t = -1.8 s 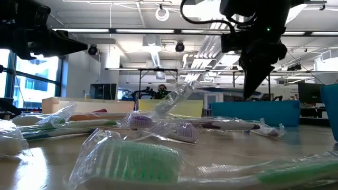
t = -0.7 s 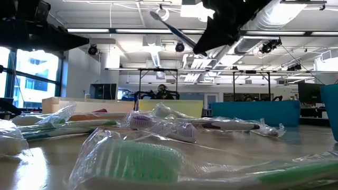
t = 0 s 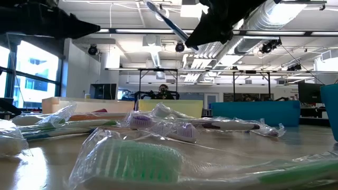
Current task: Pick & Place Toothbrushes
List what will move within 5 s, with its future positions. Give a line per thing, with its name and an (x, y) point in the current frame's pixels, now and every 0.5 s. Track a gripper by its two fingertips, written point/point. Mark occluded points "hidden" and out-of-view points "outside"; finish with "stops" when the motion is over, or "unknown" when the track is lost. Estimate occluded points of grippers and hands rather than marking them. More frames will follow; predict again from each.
wrapped blue toothbrush: (172, 25) (170, 22) (166, 3) (166, 0) (166, 0) (166, 0) (166, 0) (167, 0) (166, 4) (131, 30) (111, 66)
robot's left gripper: (103, 29)/(100, 29) (129, 13)/(127, 11) outside outside outside outside outside outside outside (129, 20)/(129, 20) (115, 56)/(115, 56)
robot's right gripper: (187, 45)/(187, 45) (184, 42)/(185, 42) (175, 22)/(176, 22) (174, 16)/(174, 17) (174, 17)/(174, 17) (174, 17)/(174, 17) (174, 16)/(174, 17) (174, 10)/(177, 16) (205, 1)/(206, 10) (209, 20)/(210, 26) (207, 27)/(208, 31)

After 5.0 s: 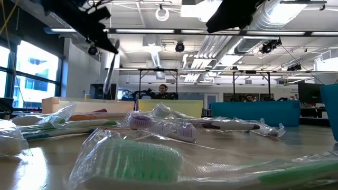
wrapped blue toothbrush: (111, 66) (97, 89) (92, 100) (93, 102) hidden hidden hidden hidden hidden hidden hidden
robot's left gripper: (115, 56)/(115, 56) (104, 83)/(104, 83) (98, 99)/(98, 99) (99, 99)/(100, 100) (100, 99)/(100, 100) (103, 97)/(104, 99) (116, 88)/(116, 90) (127, 60)/(126, 62) (130, 40)/(128, 42) (125, 32)/(122, 32) (121, 28)/(115, 27)

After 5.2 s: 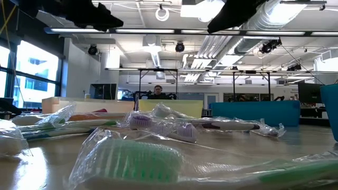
wrapped green and white toothbrush: (178, 115) (178, 115) (178, 115) (178, 115) (178, 115) (178, 115) (178, 115) (178, 116) (178, 115) (183, 92) (192, 27)
robot's left gripper: (124, 22)/(119, 19) (142, 26)/(139, 22) (152, 29)/(149, 26) (131, 10)/(128, 8) outside outside outside stops
robot's right gripper: (208, 29)/(208, 32) (209, 30)/(208, 34) (211, 27)/(208, 32) (195, 70)/(192, 70) (180, 85)/(175, 84) (173, 83)/(165, 80) (172, 114)/(162, 106) (169, 121)/(162, 115) (165, 117)/(164, 116) (161, 85)/(160, 84) (172, 14)/(172, 14)

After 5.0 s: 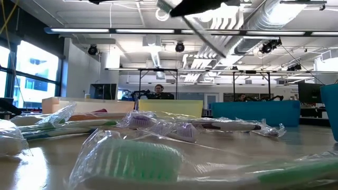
wrapped green and white toothbrush: (192, 27) (206, 22) (206, 31) (202, 34) (188, 28) (170, 50) (173, 65) (176, 81) (179, 91) (181, 93) hidden
robot's left gripper: outside (119, 6)/(116, 6) (115, 18)/(113, 20) (112, 23)/(110, 23) (115, 31)/(114, 33) (116, 31)/(115, 33) (120, 34)/(119, 36) (122, 36)/(121, 38) stops
robot's right gripper: (172, 14)/(172, 14) (187, 7)/(187, 7) (189, 27)/(189, 27) (187, 26)/(187, 26) (173, 14)/(173, 14) (159, 35)/(159, 35) (166, 48)/(166, 48) (167, 73)/(167, 73) (173, 85)/(174, 85) (173, 87)/(176, 87) (169, 69)/(170, 69)

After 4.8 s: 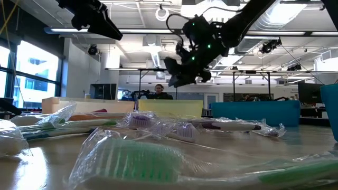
robot's left gripper: (122, 37)/(121, 39) (120, 40)/(118, 42) (122, 33)/(122, 34) (106, 25)/(106, 25) (90, 23)/(90, 23) (90, 23)/(90, 23) (90, 24)/(90, 24) (90, 24)/(90, 24) (89, 29)/(89, 29) stops
robot's right gripper: (170, 82)/(175, 83) (172, 55)/(172, 55) (183, 43)/(184, 43) (185, 45)/(185, 45) (189, 48)/(189, 49) (199, 41)/(199, 41) (206, 37)/(206, 37) (226, 31)/(226, 31) (222, 11)/(222, 11) (220, 12)/(220, 12) (209, 16)/(209, 16)

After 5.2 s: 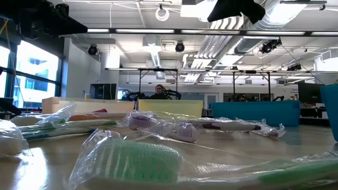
wrapped purple and white toothbrush: (250, 126) (250, 126) (250, 126) (250, 126) (250, 126) (250, 126) (250, 126) (250, 126) (252, 126) (256, 126) (259, 125)
robot's left gripper: (88, 31)/(88, 31) (88, 31)/(88, 31) (88, 33)/(88, 33) (86, 37)/(86, 38) (86, 38)/(86, 38) (86, 39)/(86, 39) (86, 39)/(86, 39) (85, 41)/(85, 41) stops
robot's right gripper: (209, 20)/(209, 20) (230, 49)/(230, 49) (240, 76)/(241, 77) (240, 98)/(251, 98) (236, 107)/(248, 107) (235, 116)/(247, 115) (238, 118)/(246, 117) (238, 118)/(246, 117) (238, 124)/(246, 123) (240, 123)/(243, 123) (243, 122)/(244, 122)

